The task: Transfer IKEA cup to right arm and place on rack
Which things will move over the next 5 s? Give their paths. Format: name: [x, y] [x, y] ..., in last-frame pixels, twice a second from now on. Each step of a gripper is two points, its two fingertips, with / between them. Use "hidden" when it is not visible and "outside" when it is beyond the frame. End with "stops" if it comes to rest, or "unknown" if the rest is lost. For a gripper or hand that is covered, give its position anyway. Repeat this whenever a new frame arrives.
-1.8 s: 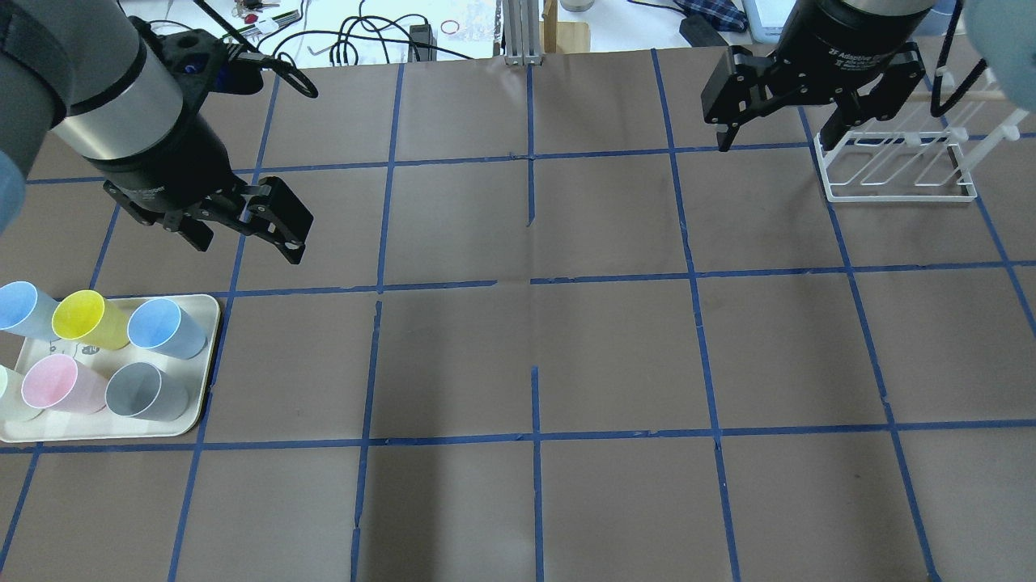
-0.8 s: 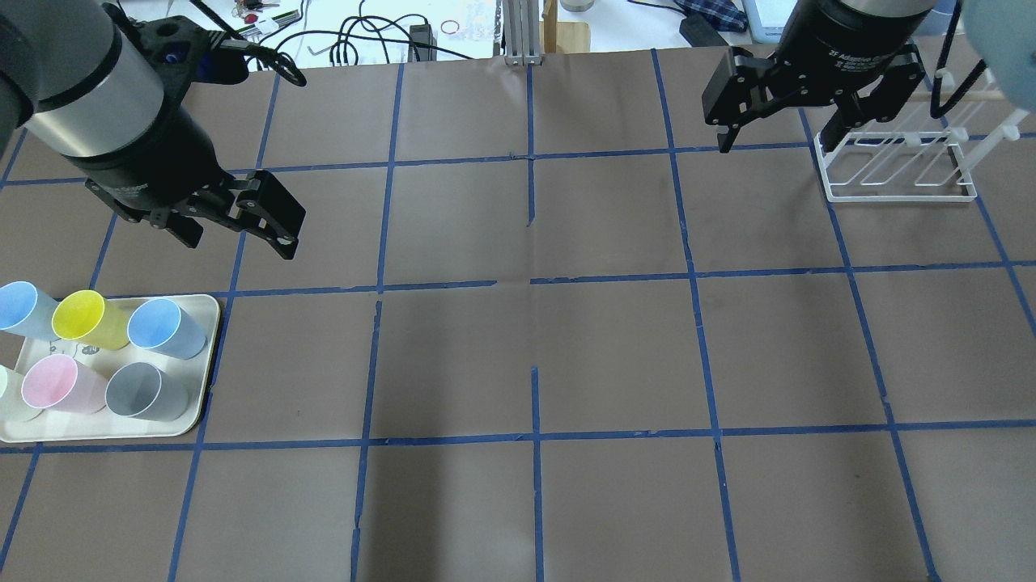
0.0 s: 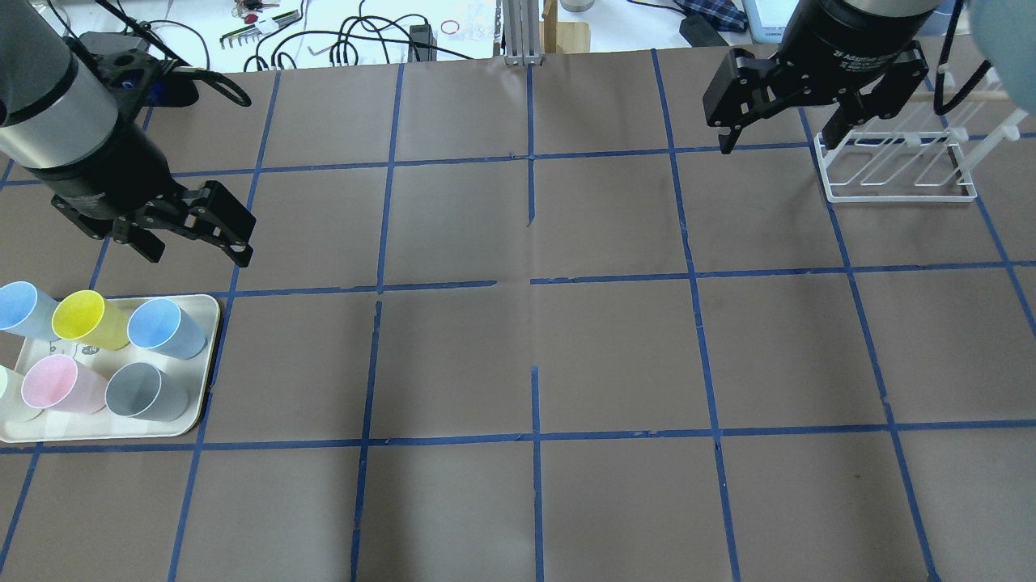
light blue cup: [165, 328] [165, 328] [165, 328] [165, 328] [165, 328] [165, 328] [163, 322] [162, 296] [240, 249] [346, 204] [398, 153]
robot's left gripper: [161, 254]/[242, 258] [94, 251]/[161, 264] [87, 269]/[142, 289] [102, 280]/[139, 296] [117, 301]/[148, 314] [129, 309]/[156, 320] [146, 315]/[151, 318] [134, 290]/[136, 290] [198, 250]/[200, 250] [324, 226]/[325, 225] [384, 185]/[385, 182]
robot's right gripper: [728, 146]/[823, 143] [754, 141]/[848, 127] [887, 124]/[985, 107] [1021, 141]/outside [1002, 152]/outside [937, 139]/[961, 171] [843, 110]/[848, 167] [774, 92]/[772, 180] [694, 64]/[696, 172] [627, 56]/[633, 165] [588, 31]/[590, 141]

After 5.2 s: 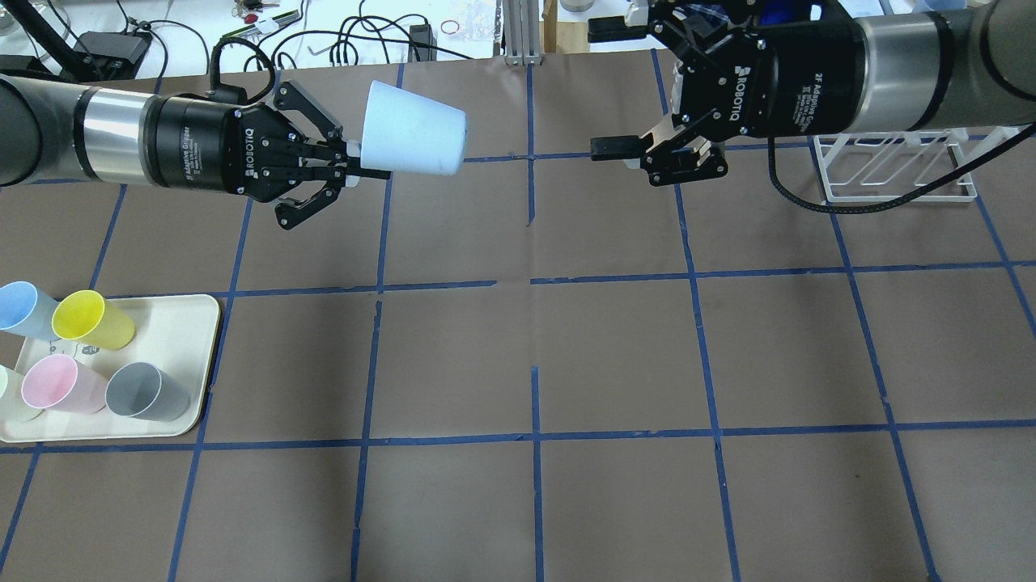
light blue cup: [411, 131] [455, 116] [489, 113] [496, 111] [503, 110] [508, 108] [508, 108] [507, 108] [514, 102] [527, 93] [590, 147]
robot's left gripper: [394, 170]/[394, 167] [450, 141]/[450, 139] [474, 163]/[474, 160] [478, 161]/[478, 158] [493, 154]/[493, 151] [494, 154]/[494, 151] [493, 154]/[493, 151] [493, 154]/[493, 151] [490, 161]/[488, 138] [444, 198]/[439, 100] [336, 247]/[374, 170]
robot's right gripper: [587, 36]/[589, 144] [571, 55]/[575, 158] [565, 59]/[569, 159] [546, 75]/[553, 171] [538, 71]/[544, 166] [534, 67]/[540, 162] [527, 71]/[535, 162] [522, 76]/[527, 144] [524, 73]/[529, 140] [539, 56]/[545, 125] [594, 116]/[610, 171]

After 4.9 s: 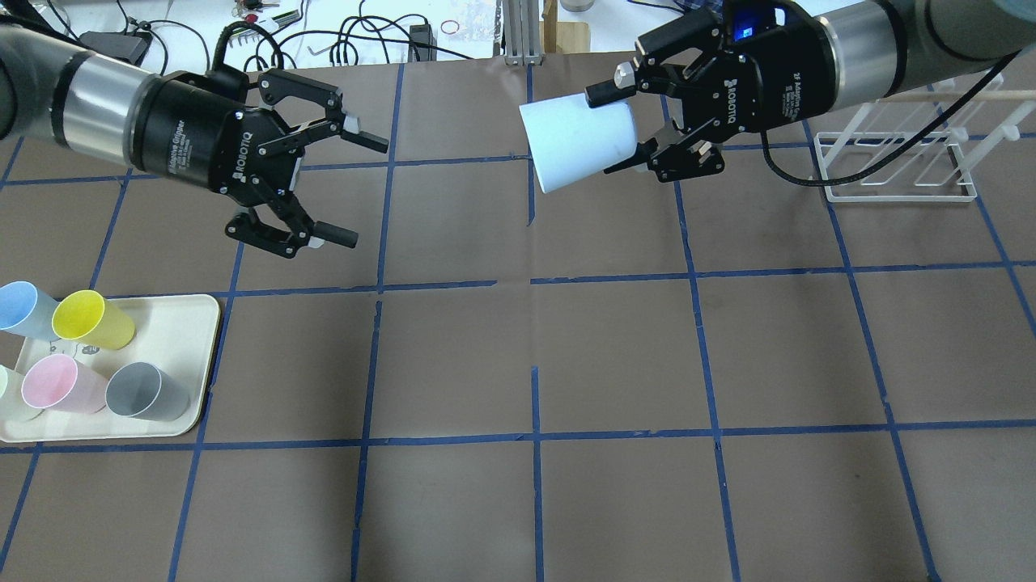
light blue cup: [578, 141] [650, 178] [789, 174] [882, 149] [930, 130] [926, 134] [923, 137] [909, 148] [894, 158] stops
robot's left gripper: [359, 238]/[387, 154] [227, 255]/[297, 216] [186, 266]/[271, 244] [226, 265]/[308, 259] stops
robot's right gripper: [586, 101]/[599, 160] [645, 154]/[675, 185] [777, 157]/[816, 166] [897, 132]/[946, 130] [918, 113]/[968, 110] [912, 117]/[960, 114] [912, 123]/[959, 120] [904, 131]/[951, 129] [902, 116]/[969, 112] [865, 100]/[937, 91] [781, 119]/[862, 110]

